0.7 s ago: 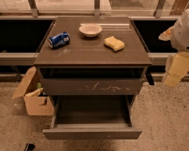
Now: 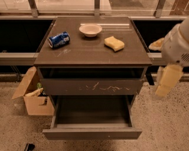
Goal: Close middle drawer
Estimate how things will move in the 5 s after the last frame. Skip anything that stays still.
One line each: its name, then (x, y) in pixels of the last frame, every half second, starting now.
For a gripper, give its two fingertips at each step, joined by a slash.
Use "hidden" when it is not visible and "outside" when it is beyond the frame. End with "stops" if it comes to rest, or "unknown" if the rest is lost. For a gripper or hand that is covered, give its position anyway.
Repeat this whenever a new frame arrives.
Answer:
robot gripper: (149, 47)/(157, 98) (137, 64)/(144, 112) (125, 81)/(132, 127) (115, 98)/(123, 141) (111, 114)/(120, 149) (110, 126)/(118, 150) (112, 136)/(116, 148) (114, 142)/(116, 145) (115, 139)/(117, 142) (116, 135)/(118, 138) (116, 131)/(118, 139)

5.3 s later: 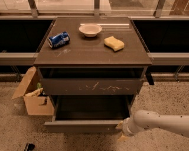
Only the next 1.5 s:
dark gray drawer: (92, 112) (92, 106) (92, 102) (93, 100)
robot gripper: (116, 128)/(118, 140) (118, 117)/(121, 143) (120, 109)/(124, 139) (122, 107)/(126, 135)

